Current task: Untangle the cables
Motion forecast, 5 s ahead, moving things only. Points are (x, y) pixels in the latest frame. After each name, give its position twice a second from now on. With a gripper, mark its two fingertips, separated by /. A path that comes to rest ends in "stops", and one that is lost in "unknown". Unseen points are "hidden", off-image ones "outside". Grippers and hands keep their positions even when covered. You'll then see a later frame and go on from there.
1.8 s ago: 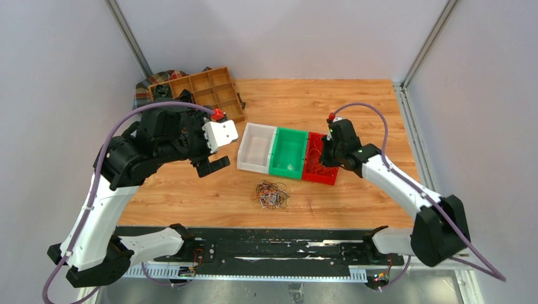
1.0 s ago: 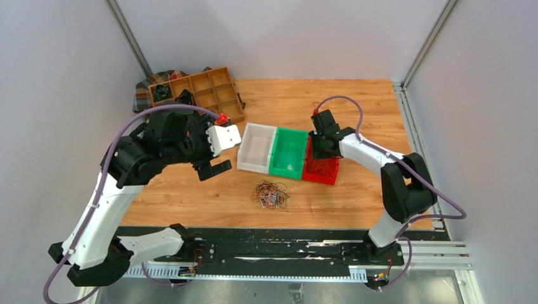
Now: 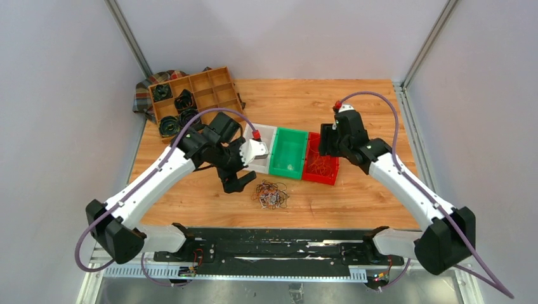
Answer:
tangled cable bundle: (272, 195) (272, 195) (272, 195) (270, 194) (261, 194) (252, 194) (241, 191) (231, 187) stops
thin orange cable: (267, 194) (267, 194) (267, 194) (265, 190) (254, 173) (247, 161) (240, 157) (234, 154) (228, 129) (229, 121) (248, 140)
thin orange cable: (271, 195) (271, 195) (271, 195) (269, 194) (261, 194) (251, 193) (241, 190) (231, 187) stops
robot's left gripper: (236, 167)/(243, 190) (250, 183)/(255, 199) (256, 187)/(258, 191) (251, 180)/(251, 180) (242, 156)/(242, 156) (236, 142)/(236, 142) (225, 127)/(225, 127) (226, 127)/(226, 127) (214, 109)/(214, 109) (204, 109)/(204, 109) (220, 129)/(220, 129)
robot's right gripper: (319, 148)/(334, 147) (317, 164)/(331, 164) (313, 167)/(322, 166) (301, 166)/(316, 163) (266, 175)/(279, 162) (238, 171)/(251, 157) (228, 174)/(239, 164) (225, 180)/(236, 169) (216, 180)/(226, 171) (231, 184)/(245, 171) (269, 161)/(286, 143)

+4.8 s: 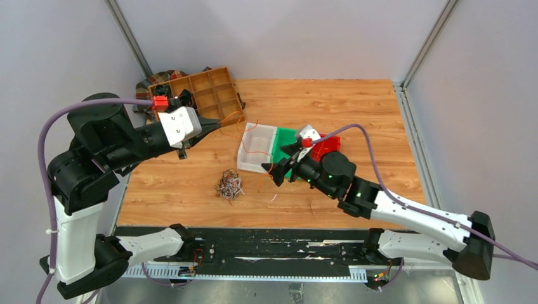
thin orange cable: (249, 139) (245, 143) (242, 147) (252, 157) (268, 150) (319, 157) (320, 159) stops
robot's left gripper: (221, 124)/(221, 124) (221, 132)/(221, 132) (222, 137)/(222, 137) (223, 139)/(223, 139) (223, 147)/(228, 176) (215, 151)/(219, 182) (213, 148)/(218, 179) (212, 146)/(219, 177) (214, 151)/(221, 180) (214, 167)/(225, 189) (222, 175)/(231, 192)
robot's right gripper: (262, 164)/(278, 148) (270, 156)/(288, 138) (236, 168)/(245, 147) (232, 156)/(232, 155) (262, 135)/(262, 135) (326, 139)/(327, 139) (335, 150)/(336, 150) (331, 142)/(338, 141) (324, 144)/(332, 144) (322, 158)/(326, 158) (293, 155)/(306, 151)

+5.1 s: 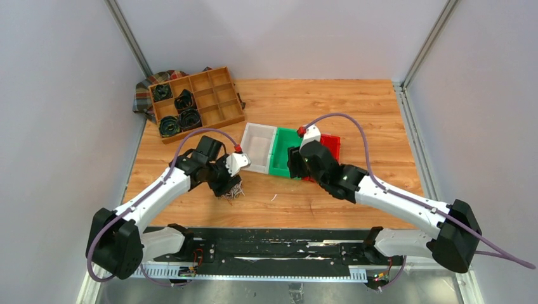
tangled cable bundle: (230, 186) (231, 188) (233, 189) (234, 192) (236, 188) (242, 176) (244, 168) (244, 168) (247, 169) (221, 170) (240, 183)
thin orange cable: (230, 185) (231, 186) (233, 187) (234, 189) (236, 185) (241, 174) (244, 168) (243, 168) (243, 169) (221, 166) (233, 173)
robot's left gripper: (223, 178)/(230, 191) (227, 177)/(227, 177) (229, 178)/(229, 179) (231, 182)/(231, 182) (231, 175)/(235, 186) (215, 158)/(230, 180) (223, 171)/(233, 191) (224, 173)/(225, 175) (219, 165)/(219, 165) (213, 153)/(213, 153) (214, 155)/(214, 155)
robot's right gripper: (288, 163)/(301, 159) (263, 182)/(272, 175) (243, 187)/(252, 177) (236, 193)/(247, 179) (236, 184)/(236, 184) (249, 171)/(250, 171) (252, 165)/(252, 165) (252, 166)/(253, 166) (260, 171)/(261, 171) (257, 181)/(269, 179) (241, 170)/(254, 160)

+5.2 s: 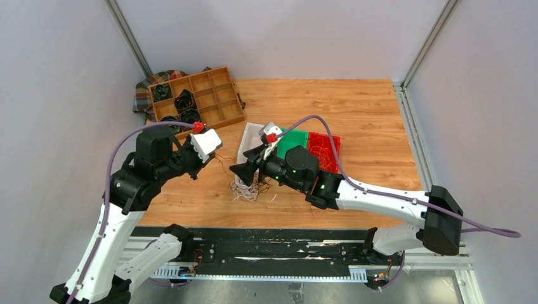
tangled cable bundle: (248, 188) (221, 184) (240, 178) (255, 190) (237, 191) (235, 193) (237, 198) (248, 202) (251, 200) stops
thin orange cable: (238, 175) (223, 178) (237, 172) (247, 179) (235, 180) (235, 179) (231, 168) (219, 141) (197, 106) (211, 127) (220, 139)
robot's left gripper: (215, 155)/(215, 155) (221, 161)/(221, 161) (223, 161)/(223, 161) (223, 161)/(223, 161) (223, 160)/(223, 160) (225, 160)/(225, 160) (227, 146)/(227, 146) (196, 105)/(196, 105) (170, 66)/(170, 66) (193, 95)/(193, 95) (201, 111)/(201, 111)
robot's right gripper: (230, 166)/(243, 154) (222, 168)/(233, 156) (225, 159)/(234, 151) (225, 167)/(235, 156) (227, 173)/(236, 161) (226, 169)/(235, 158) (224, 180)/(235, 170) (240, 183)/(252, 174) (241, 185)/(254, 175) (237, 165)/(254, 150) (257, 168)/(272, 147)

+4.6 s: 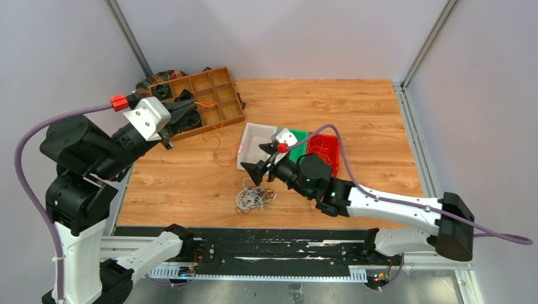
thin orange cable: (217, 134) (220, 141) (224, 147) (237, 141) (268, 132) (323, 143) (322, 152) (320, 160) stops
robot's left gripper: (197, 101)/(197, 101) (203, 112)/(203, 112) (208, 120)/(208, 120) (209, 124)/(209, 124) (201, 117)/(219, 145) (201, 120)/(220, 150) stops
robot's right gripper: (241, 163)/(257, 146) (255, 165)/(270, 143) (226, 154)/(238, 127) (218, 143)/(220, 139) (266, 117)/(267, 116) (328, 124)/(329, 124) (325, 133)/(326, 133) (321, 152)/(323, 152) (317, 146)/(331, 149) (323, 130)/(338, 132) (329, 136)/(335, 136)

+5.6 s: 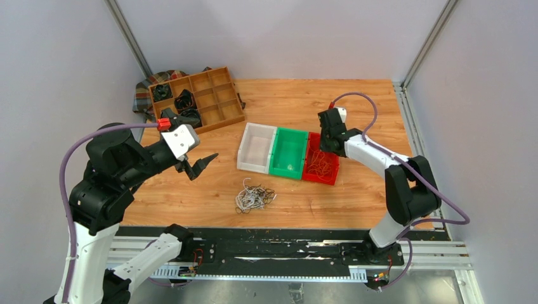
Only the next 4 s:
robot's left gripper: (200, 121)/(219, 152) (200, 121)/(219, 152) (199, 121)/(218, 151) (206, 135)/(222, 164) (230, 168)/(238, 191) (239, 173)/(251, 187) (246, 183)/(249, 186) (245, 171)/(245, 171) (236, 172)/(236, 172)
robot's right gripper: (324, 147)/(327, 147) (317, 153)/(320, 153) (321, 128)/(329, 129) (322, 141)/(328, 142) (293, 149)/(307, 146) (279, 186)/(288, 180) (289, 187)/(297, 183) (281, 185)/(293, 177) (241, 177)/(252, 166)

